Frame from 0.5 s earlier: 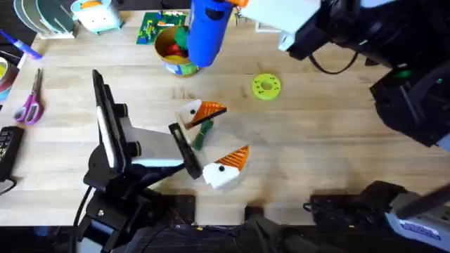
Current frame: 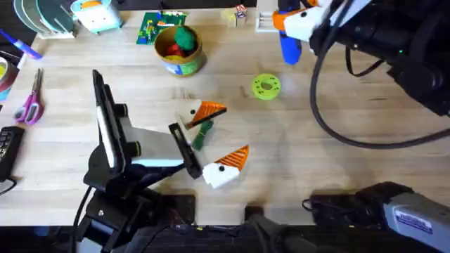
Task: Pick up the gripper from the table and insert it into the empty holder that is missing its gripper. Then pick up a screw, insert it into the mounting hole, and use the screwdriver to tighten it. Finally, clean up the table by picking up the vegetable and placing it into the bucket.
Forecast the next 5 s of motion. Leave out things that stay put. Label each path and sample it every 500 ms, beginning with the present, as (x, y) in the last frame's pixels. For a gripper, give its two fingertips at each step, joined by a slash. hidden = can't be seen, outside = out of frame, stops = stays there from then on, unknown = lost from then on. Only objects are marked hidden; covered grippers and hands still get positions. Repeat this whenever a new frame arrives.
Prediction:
blue electric screwdriver: (289, 30) hidden hidden hidden hidden (314, 60) stops
left gripper: (226, 108)/(249, 145) (226, 108)/(249, 145) (226, 108)/(249, 145) (228, 110)/(247, 143) (229, 114)/(245, 138) (226, 117)/(240, 136) (213, 119)/(231, 135) (200, 121)/(222, 135) (191, 123)/(218, 135) (188, 125)/(220, 136) (187, 126)/(219, 136)
right gripper: (274, 19)/(294, 9) (283, 38)/(300, 25) (293, 57)/(307, 40) (295, 61)/(308, 45) (292, 54)/(307, 42) (287, 51)/(306, 38) (280, 52)/(308, 33) (273, 53)/(309, 28) (268, 55)/(309, 25) (266, 57)/(307, 27) (266, 59)/(304, 29)

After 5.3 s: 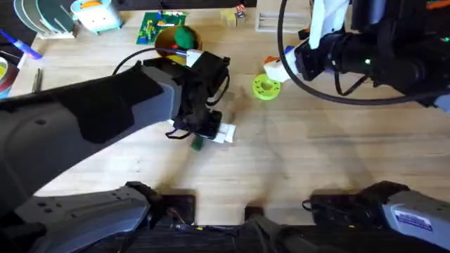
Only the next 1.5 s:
green toy vegetable bundle: (202, 134) (193, 100) (183, 66) (173, 32)
left gripper: (187, 126)/(218, 136) (180, 96)/(204, 103) (174, 65)/(191, 70) (167, 34)/(177, 37)

